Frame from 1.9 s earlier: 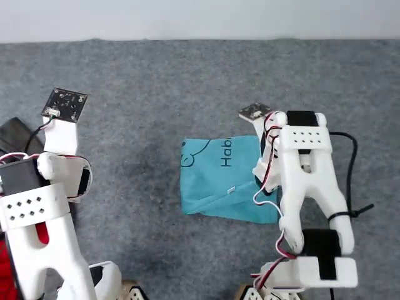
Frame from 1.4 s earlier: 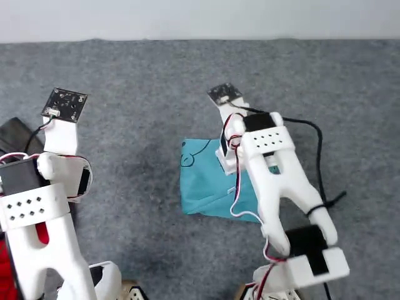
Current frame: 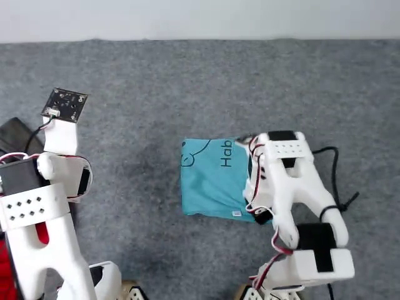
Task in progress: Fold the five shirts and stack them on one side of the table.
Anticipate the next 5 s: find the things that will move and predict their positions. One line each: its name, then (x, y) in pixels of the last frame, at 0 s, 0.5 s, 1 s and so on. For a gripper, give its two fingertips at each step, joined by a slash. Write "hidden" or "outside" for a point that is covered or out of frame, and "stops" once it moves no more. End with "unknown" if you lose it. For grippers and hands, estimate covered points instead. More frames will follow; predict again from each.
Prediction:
left gripper: (64, 182)/(68, 184) (62, 184)/(65, 185) (54, 186)/(57, 188) (50, 187)/(53, 189) (50, 187)/(53, 189) (50, 187)/(53, 189) (50, 187)/(53, 189) (50, 187)/(53, 189) (50, 189)/(54, 190) stops
right gripper: (262, 219)/(267, 217) (229, 204)/(233, 201) (210, 202)/(213, 200) (223, 188)/(230, 186) (246, 167)/(258, 166) (264, 150)/(280, 150) (262, 157)/(280, 157) (265, 155)/(277, 155) (269, 152)/(278, 152) (272, 150)/(280, 150) (276, 147)/(282, 147)

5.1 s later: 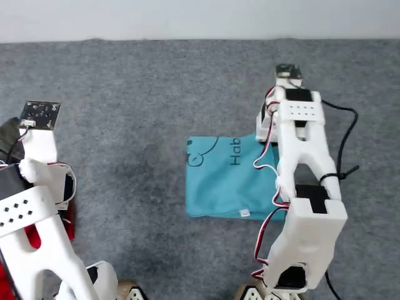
teal shirt: (235, 177) (237, 175) (237, 174) (236, 176) (234, 177) (267, 173) (282, 157) stops
right gripper: (277, 147)/(282, 147) (270, 148)/(289, 148) (253, 159)/(288, 159) (251, 169)/(287, 170) (256, 168)/(268, 165) (283, 150)/(290, 146) (292, 131)/(296, 126) (289, 123)/(309, 124) (278, 137)/(305, 147) (274, 148)/(309, 164) (276, 152)/(297, 165)

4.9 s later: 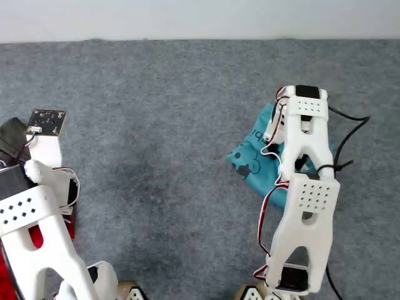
teal shirt: (283, 156) (282, 156) (347, 166) (364, 176) (378, 183) stops
left gripper: (54, 199)/(57, 200) (54, 199)/(57, 200) (54, 199)/(57, 200) (54, 199)/(57, 200) (54, 199)/(57, 200) (54, 201)/(57, 202) (52, 204)/(61, 205) (38, 205)/(60, 210) (17, 200)/(44, 208) (13, 188)/(31, 193) (9, 176)/(19, 178)
right gripper: (274, 151)/(299, 167) (283, 155)/(290, 159) (360, 162)/(366, 164) (381, 167)/(385, 173) (396, 173)/(399, 182) (377, 182)/(389, 193) (333, 195)/(344, 198) (319, 205)/(326, 205) (318, 208)/(326, 208) stops

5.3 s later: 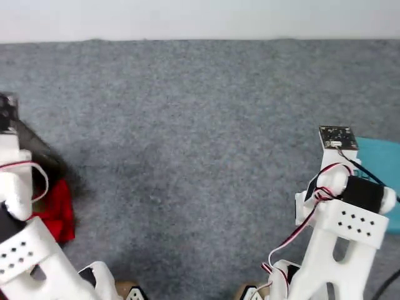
dark olive shirt: (22, 166) (82, 150) (141, 163) (157, 174) (157, 174) (157, 174) (154, 173) (146, 171) (142, 170) stops
left gripper: (6, 169)/(11, 169) (100, 102)/(105, 105) (217, 120)/(222, 125) (221, 159)/(234, 174) (195, 178)/(215, 200) (208, 190)/(220, 205) (199, 192)/(206, 202) (157, 179)/(162, 185) (118, 167)/(126, 174) (85, 157)/(104, 172) (60, 160)/(89, 174)
right gripper: (317, 209)/(325, 210) (317, 209)/(325, 210) (317, 209)/(325, 210) (317, 209)/(325, 210) (317, 209)/(325, 210) (317, 209)/(325, 210) (317, 209)/(325, 210) (317, 209)/(325, 210) (296, 213)/(305, 210) (243, 220)/(258, 208) (205, 221)/(223, 200)

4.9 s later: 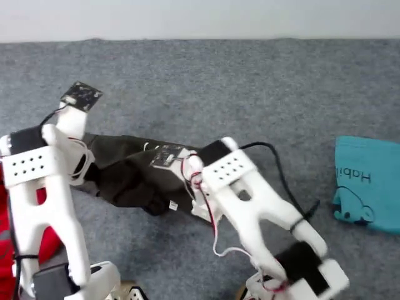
dark olive shirt: (143, 172) (143, 172) (147, 166) (151, 160) (159, 157) (185, 165) (201, 169) stops
left gripper: (64, 157)/(94, 173) (41, 172)/(69, 179) (53, 170)/(81, 179) (66, 167)/(93, 179) (87, 167)/(113, 183) (143, 181)/(161, 203) (187, 197)/(199, 223) (217, 214)/(223, 242) (225, 219)/(229, 246) (231, 223)/(235, 247) (230, 220)/(233, 233)
right gripper: (206, 219)/(225, 198) (201, 227)/(216, 208) (222, 188)/(233, 174) (243, 148)/(250, 140) (264, 116)/(268, 112) (284, 111)/(288, 107) (296, 109)/(300, 105) stops

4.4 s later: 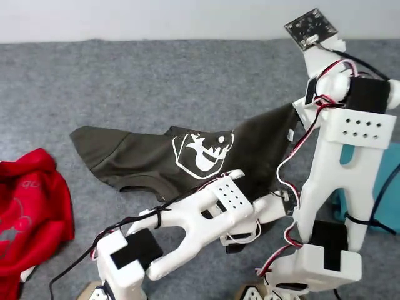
dark olive shirt: (201, 171) (201, 170) (201, 169) (188, 157) (182, 143) (177, 128) (175, 132) (177, 175) (184, 171) (203, 167) (203, 149)
left gripper: (231, 223)/(235, 249) (230, 220)/(233, 236) (229, 217)/(231, 223) (171, 181)/(175, 184) (106, 139)/(111, 143) (40, 97)/(45, 100) (0, 72)/(5, 75) outside (0, 74)/(0, 76) (62, 73)/(67, 75) (74, 44)/(79, 47)
right gripper: (296, 109)/(299, 105) (296, 109)/(299, 105) (296, 109)/(299, 105) (296, 109)/(299, 105) (308, 94)/(312, 90) (323, 75)/(329, 70) (354, 77)/(361, 73) (384, 124)/(394, 123) (374, 116)/(381, 112) (306, 94)/(309, 90) (298, 63)/(302, 59)

